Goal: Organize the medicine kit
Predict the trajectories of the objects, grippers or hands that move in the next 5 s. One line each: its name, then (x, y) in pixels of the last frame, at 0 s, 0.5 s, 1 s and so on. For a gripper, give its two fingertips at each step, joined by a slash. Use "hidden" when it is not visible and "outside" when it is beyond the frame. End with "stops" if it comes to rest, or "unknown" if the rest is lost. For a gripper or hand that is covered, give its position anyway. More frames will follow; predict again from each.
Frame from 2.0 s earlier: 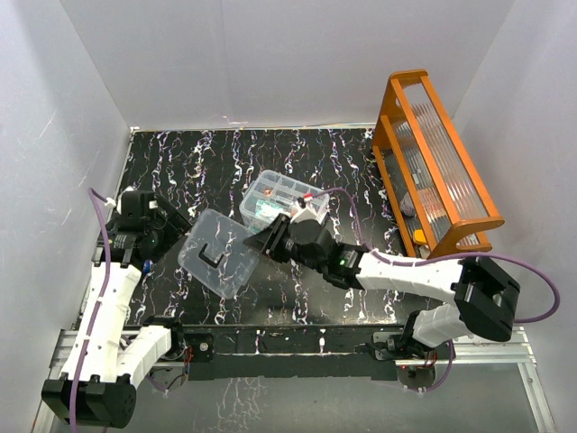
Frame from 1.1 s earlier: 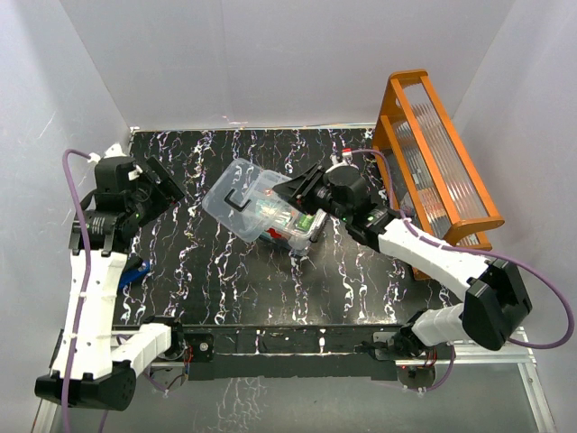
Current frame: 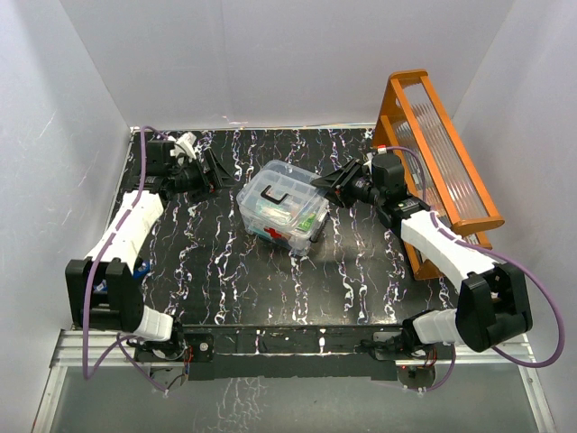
robot's left gripper: (219, 193)/(237, 183) (231, 199)/(246, 188) (236, 195)/(248, 184) (242, 199)/(251, 192) (240, 200)/(251, 192) (238, 186)/(252, 177) (242, 186)/(251, 181) (245, 196)/(251, 192) (235, 205)/(248, 199) stops
robot's right gripper: (313, 183)/(316, 189) (316, 186)/(320, 191) (317, 189)/(321, 194) (320, 198)/(329, 208) (324, 196)/(338, 207) (323, 195)/(340, 206) (319, 200)/(332, 207) (325, 200)/(333, 205) (324, 197)/(334, 201) (319, 197)/(334, 204) (317, 201)/(329, 207)

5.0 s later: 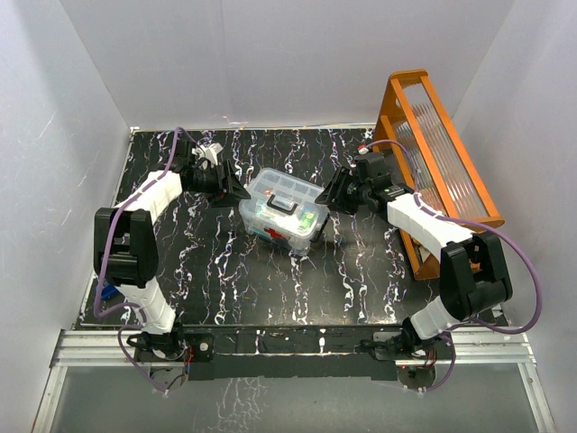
clear plastic lid with black handle: (284, 202) (278, 205) (267, 217) (262, 220) stops
clear medicine box with red cross: (283, 212) (278, 215) (267, 227) (262, 230) stops
robot's left gripper: (239, 204)/(250, 197) (237, 216)/(244, 211) (223, 240)/(235, 233) (203, 207)/(225, 202) (226, 205)/(255, 207) (238, 208)/(269, 212) (237, 211)/(269, 216) (237, 211)/(270, 216) (237, 212)/(271, 217) (228, 204)/(263, 209) (194, 215)/(226, 211)
robot's right gripper: (317, 201)/(327, 206) (310, 200)/(317, 202) (295, 202)/(302, 203) (291, 203)/(307, 208) (312, 201)/(336, 213) (301, 212)/(319, 226) (308, 213)/(321, 226) (310, 230)/(319, 238) (311, 238)/(319, 244) (311, 216)/(327, 233) (299, 220)/(308, 228)

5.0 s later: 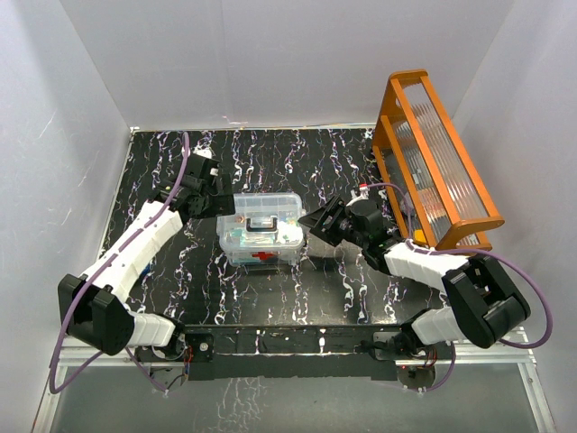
clear plastic lid with black handle: (261, 220) (254, 221) (249, 221) stops
clear medicine box with red cross: (261, 230) (255, 230) (250, 230) stops
robot's left gripper: (195, 213)/(228, 209) (195, 220)/(218, 214) (192, 219)/(218, 213) (191, 215)/(222, 209) (191, 214)/(223, 209) (199, 220)/(225, 215) (199, 220)/(225, 215) (201, 219)/(225, 214) (201, 219)/(225, 214) (204, 219)/(227, 214) (207, 219)/(227, 214)
robot's right gripper: (300, 220)/(310, 230) (291, 224)/(296, 229) (282, 225)/(291, 234) (281, 219)/(298, 234) (278, 224)/(294, 239) (276, 225)/(288, 239) (282, 225)/(294, 233) (279, 222)/(296, 229) (284, 221)/(297, 226) (284, 220)/(296, 222) (287, 220)/(295, 221)

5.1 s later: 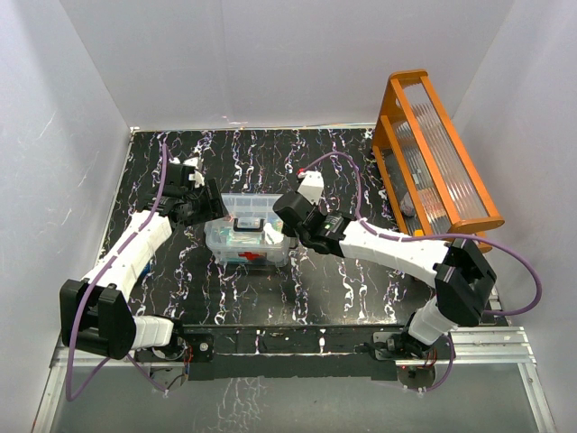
robot's right gripper: (285, 221)/(289, 222) (278, 221)/(302, 226) (284, 222)/(308, 233) (281, 223)/(301, 234) (277, 222)/(293, 233) (285, 220)/(298, 228) (288, 221)/(301, 227) (277, 223)/(297, 233) (271, 220)/(288, 232) (268, 221)/(282, 230) (274, 220)/(289, 226)

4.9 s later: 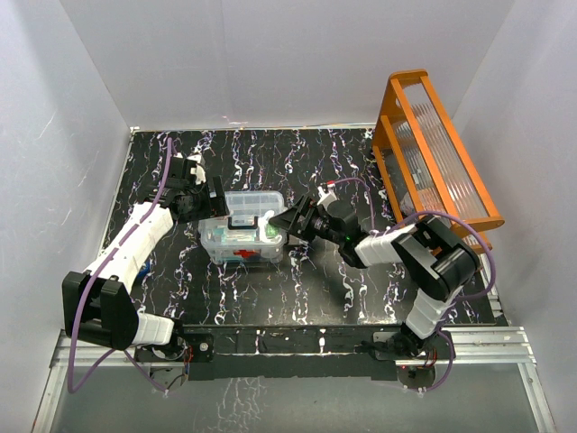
clear plastic lid with black handle: (243, 219) (243, 219) (243, 219) (243, 219) (243, 219) (244, 219) (261, 220) (266, 222) (266, 222) (269, 222) (271, 222)
clear medicine box with red cross: (243, 228) (243, 228) (243, 228) (243, 228) (243, 228) (245, 228) (261, 229) (266, 231) (266, 231) (269, 231) (271, 231)
robot's left gripper: (201, 218)/(228, 212) (201, 218)/(228, 212) (201, 218)/(228, 212) (201, 217)/(228, 212) (201, 217)/(228, 212) (203, 217)/(228, 211) (228, 225)/(246, 217) (211, 220)/(237, 210) (198, 224)/(222, 207) (216, 235)/(228, 215) (230, 236)/(232, 211)
robot's right gripper: (270, 221)/(283, 228) (274, 225)/(286, 229) (271, 219)/(288, 222) (271, 216)/(288, 218) (276, 213)/(287, 214) (272, 214)/(290, 215) (266, 211)/(290, 208) (255, 210)/(278, 205) (240, 220)/(266, 209) (239, 223)/(262, 212) (239, 222)/(262, 212)

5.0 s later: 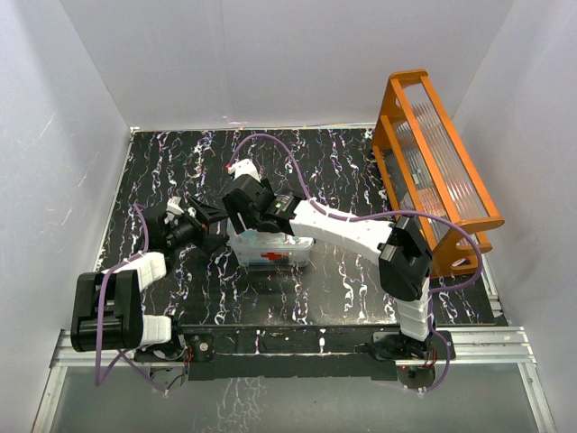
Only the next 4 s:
robot's left gripper: (230, 236)/(233, 212) (230, 229)/(232, 205) (225, 237)/(231, 218) (228, 235)/(235, 224) (232, 237)/(237, 232) (232, 236)/(237, 233) (230, 232)/(236, 229) (193, 208)/(220, 200) (160, 209)/(195, 203)
robot's right gripper: (239, 222)/(262, 212) (239, 221)/(261, 212) (238, 221)/(260, 212) (238, 220)/(259, 212) (239, 219)/(258, 212) (237, 216)/(255, 210) (238, 212)/(255, 208) (277, 202)/(305, 197) (348, 200)/(389, 197)

